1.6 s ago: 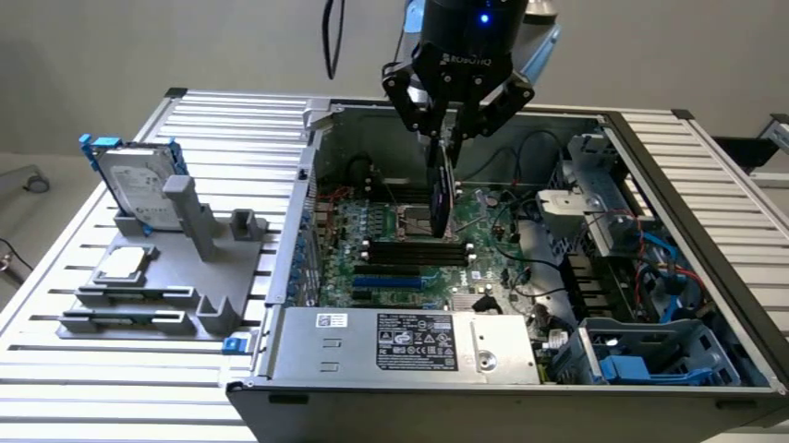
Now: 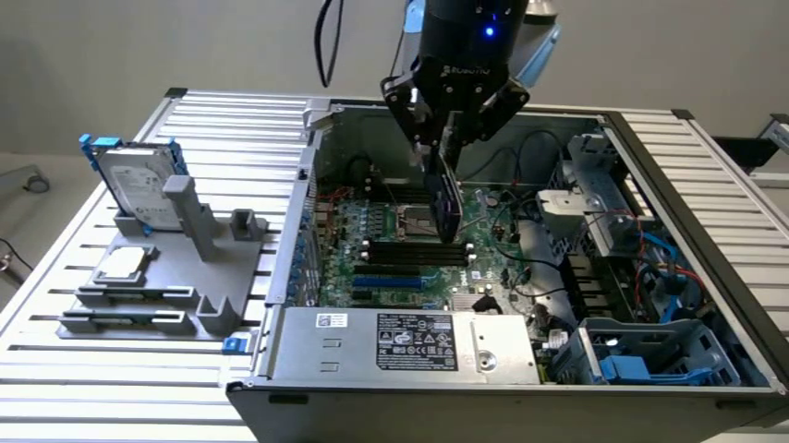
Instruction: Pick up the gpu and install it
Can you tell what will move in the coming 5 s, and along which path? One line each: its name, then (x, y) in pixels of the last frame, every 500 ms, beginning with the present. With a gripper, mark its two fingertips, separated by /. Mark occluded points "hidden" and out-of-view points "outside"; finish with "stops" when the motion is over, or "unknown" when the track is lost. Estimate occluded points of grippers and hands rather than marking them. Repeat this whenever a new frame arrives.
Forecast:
black graphics card: (441, 191) (441, 193) (441, 194) (441, 197) (440, 199) (439, 202) stops
gripper: (445, 167)/(429, 168) (444, 170)/(429, 172) (443, 173)/(429, 176) (442, 176)/(429, 180) (441, 179)/(429, 183) (441, 181)/(429, 187) (440, 184)/(429, 190) (439, 187)/(430, 194) (438, 190)/(430, 197) stops

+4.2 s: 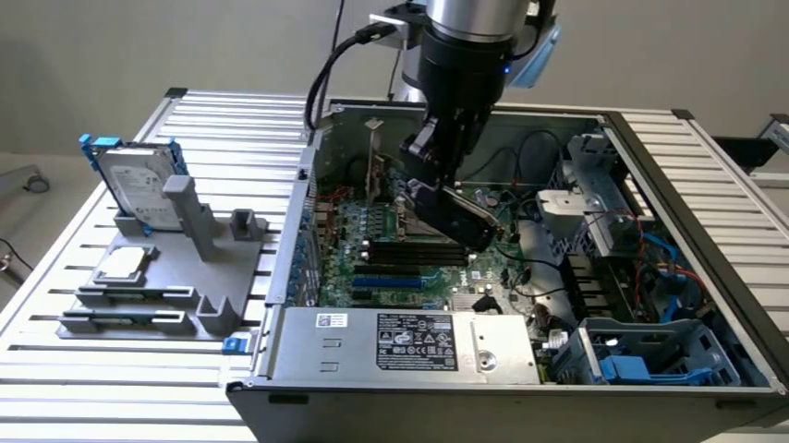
black graphics card: (436, 206) (436, 206) (435, 207) (435, 207) (434, 208) (434, 208) (434, 209) (431, 211) (425, 217) (418, 224) (412, 232)
gripper: (438, 191)/(430, 199) (437, 193)/(431, 202) (436, 195)/(431, 204) (436, 195)/(432, 205) (434, 196)/(432, 206) (433, 197)/(432, 208) (432, 199)/(432, 210) (430, 201)/(432, 212) (420, 205)/(422, 216) (416, 213)/(417, 224) (410, 219)/(411, 230)

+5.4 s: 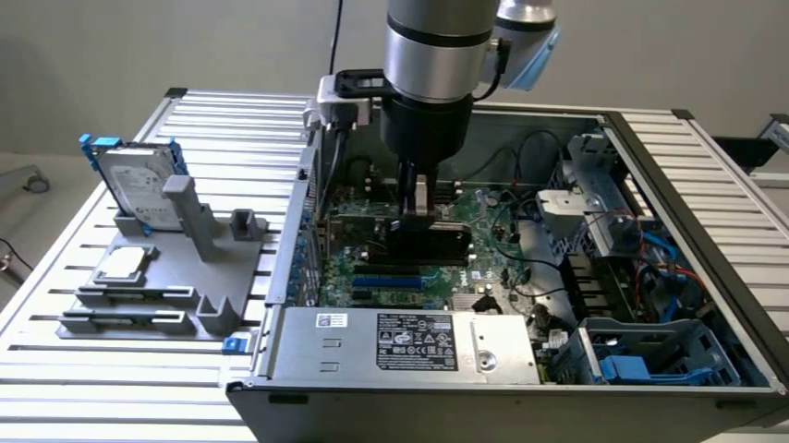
black graphics card: (407, 237) (405, 239) (402, 240) (400, 242) (398, 244) (395, 247) (394, 249) (392, 251) (390, 255) stops
gripper: (405, 224)/(406, 235) (402, 226)/(402, 237) (399, 228)/(400, 239) (396, 230)/(397, 242) (396, 232)/(396, 243) (394, 235)/(395, 246) (394, 238)/(394, 249) (393, 241)/(394, 252) (392, 244)/(393, 256) stops

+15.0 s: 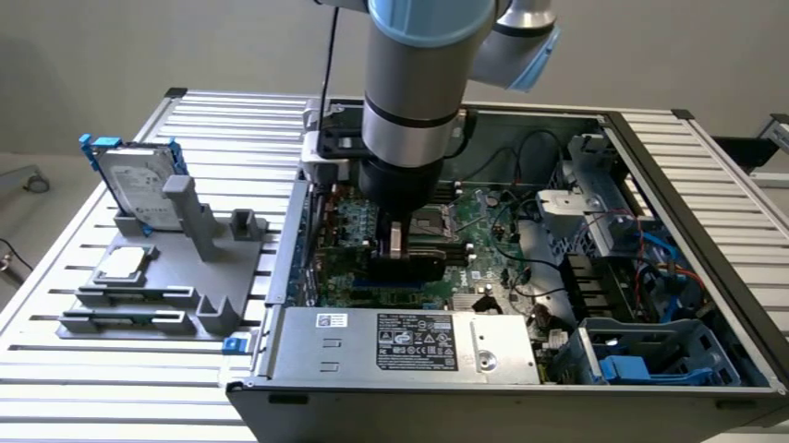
gripper: (384, 250)/(385, 262) (385, 251)/(385, 262) (385, 252)/(385, 264) (385, 253)/(385, 265) (385, 253)/(386, 265) (385, 253)/(385, 265) (384, 250)/(385, 267) (384, 249)/(385, 266) (383, 247)/(384, 263) (383, 239)/(384, 256) (383, 229)/(384, 245)

